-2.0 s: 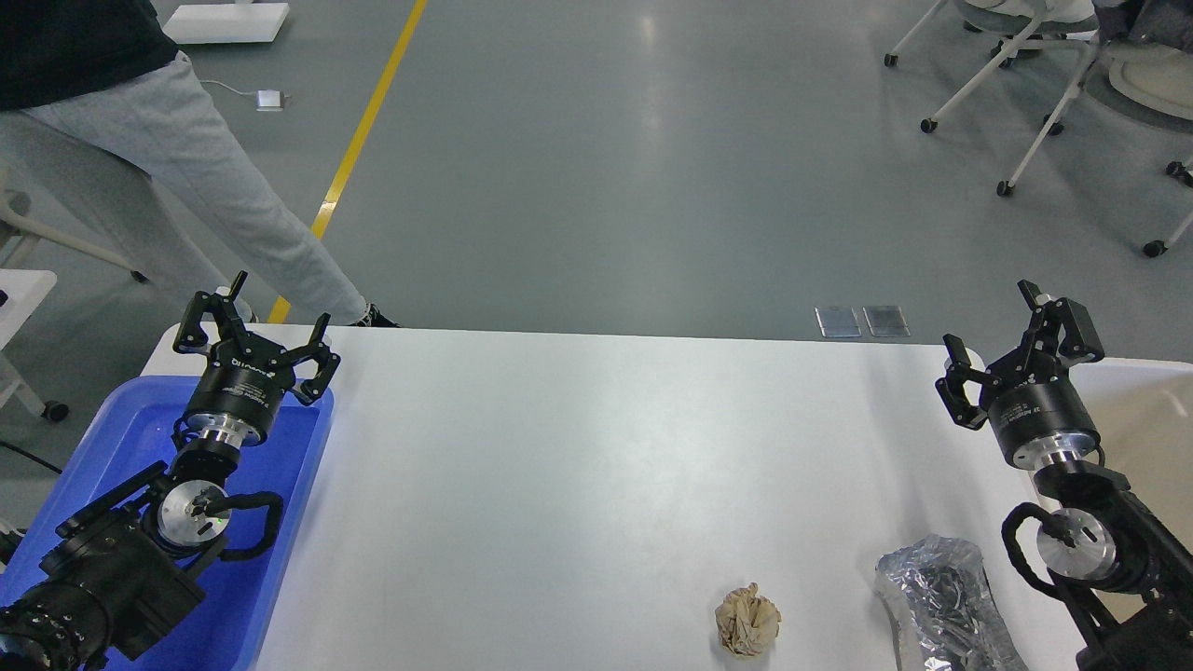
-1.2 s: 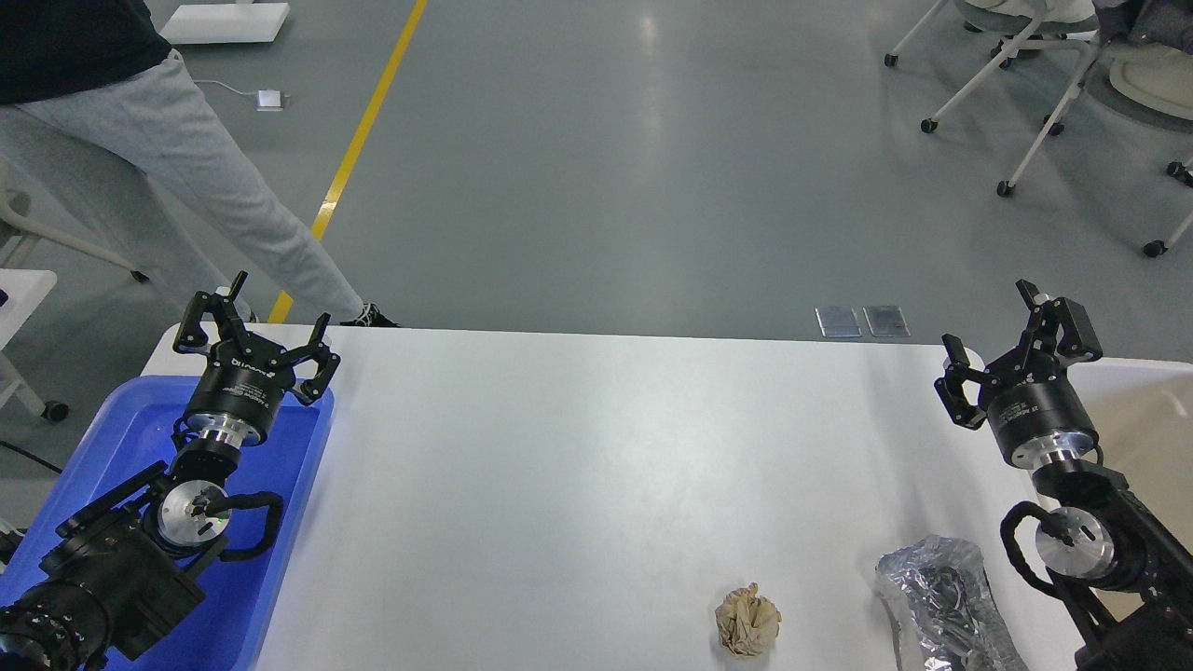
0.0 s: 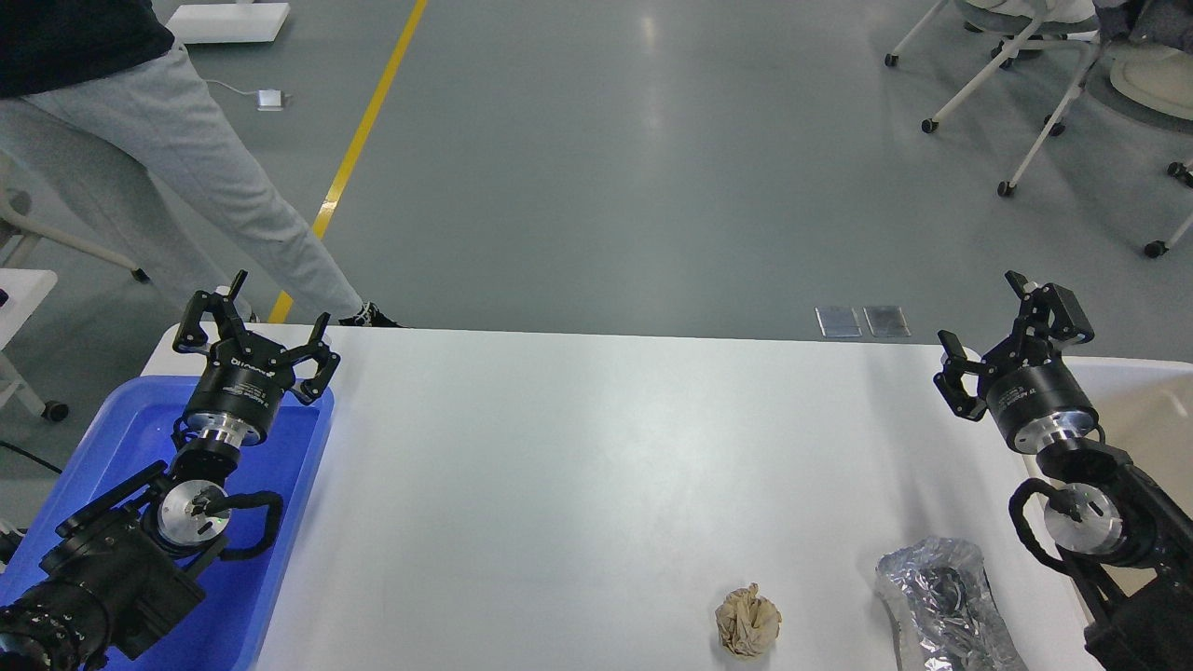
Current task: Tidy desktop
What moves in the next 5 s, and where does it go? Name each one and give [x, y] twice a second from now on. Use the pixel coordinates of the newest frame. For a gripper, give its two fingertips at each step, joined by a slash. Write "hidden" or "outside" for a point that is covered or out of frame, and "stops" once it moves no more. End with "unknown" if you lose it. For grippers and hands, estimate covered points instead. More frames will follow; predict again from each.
crumpled silver foil bag: [949, 617] [949, 617] [949, 617] [949, 617] [949, 617] [949, 617] [949, 617] [950, 617] [954, 617] [976, 605] [1001, 544]
robot's right gripper: [1022, 271]/[958, 323] [1011, 265]/[955, 323] [1004, 255]/[971, 325] [951, 309]/[966, 374] [925, 432]/[987, 459] [908, 534]/[974, 535] [923, 584]/[990, 575] [952, 602]/[1022, 599] [988, 611]/[988, 611] [989, 609]/[989, 609] [1010, 524]/[1010, 524]

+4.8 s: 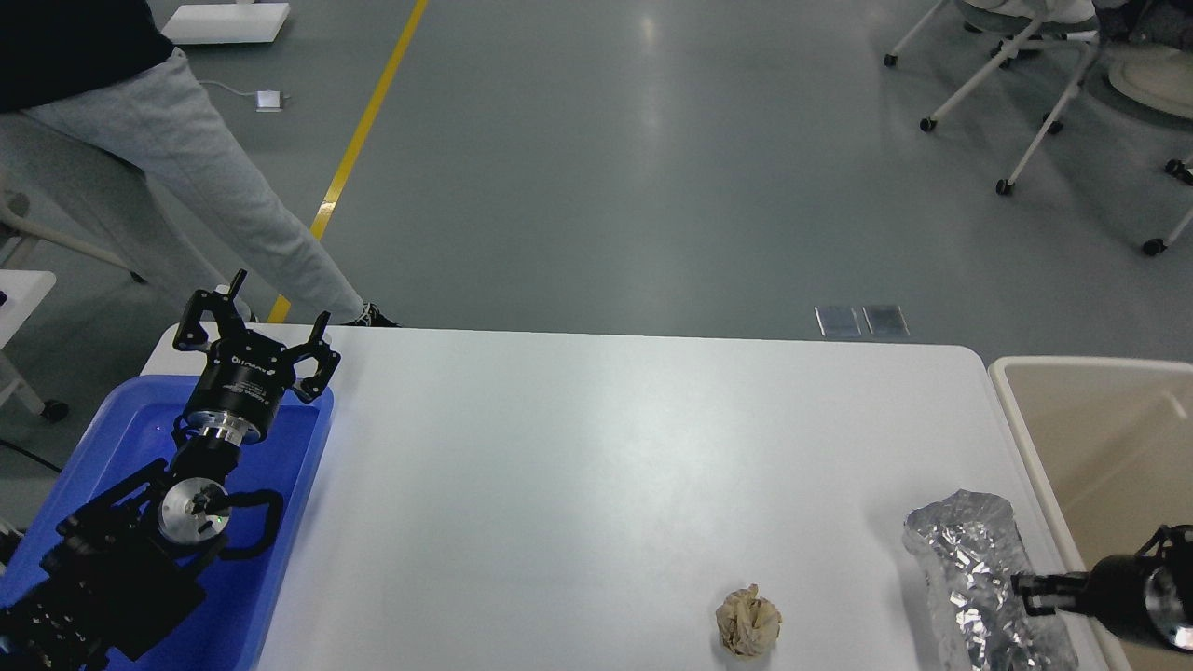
crumpled silver foil bag: [986, 587] [1025, 479] [1062, 384] [1108, 311] [1137, 312] [1166, 313] [1185, 343] [1181, 406] [1172, 434] [1140, 457] hidden
robot's right gripper: [997, 567]/[997, 567] [1033, 453]/[1033, 453] [1072, 325]/[1072, 325] [1116, 285]/[1116, 285] [1152, 277]/[1152, 277] outside outside outside outside outside outside

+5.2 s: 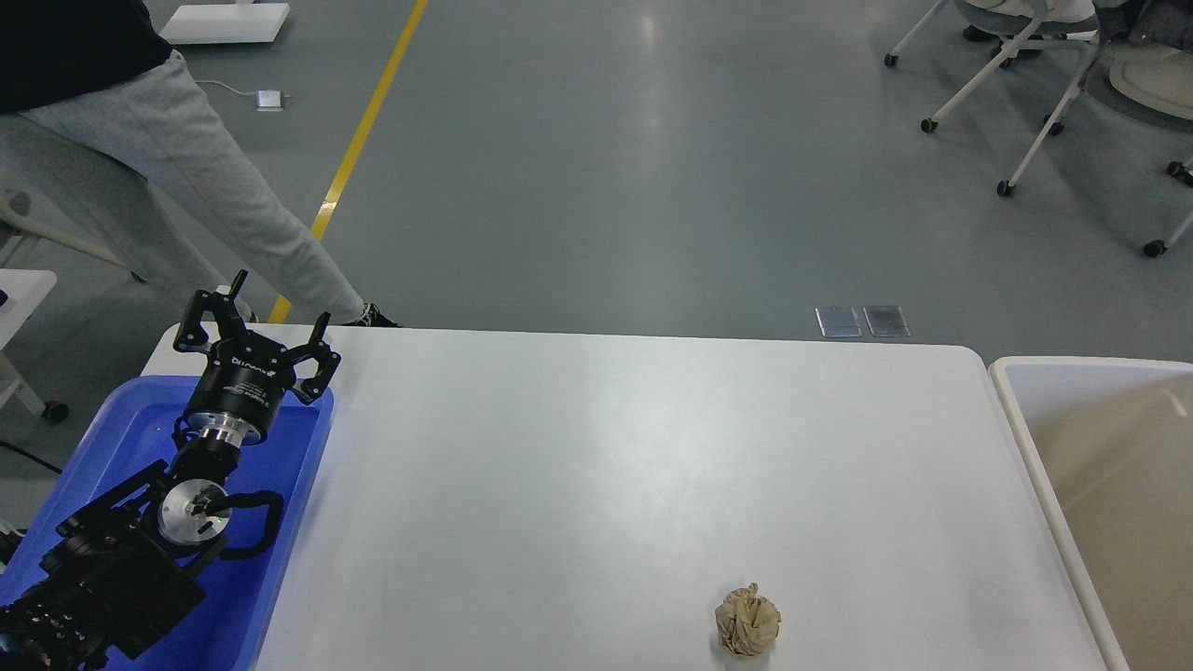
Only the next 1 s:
robot's right gripper: outside outside [1111, 300]/[1070, 360]

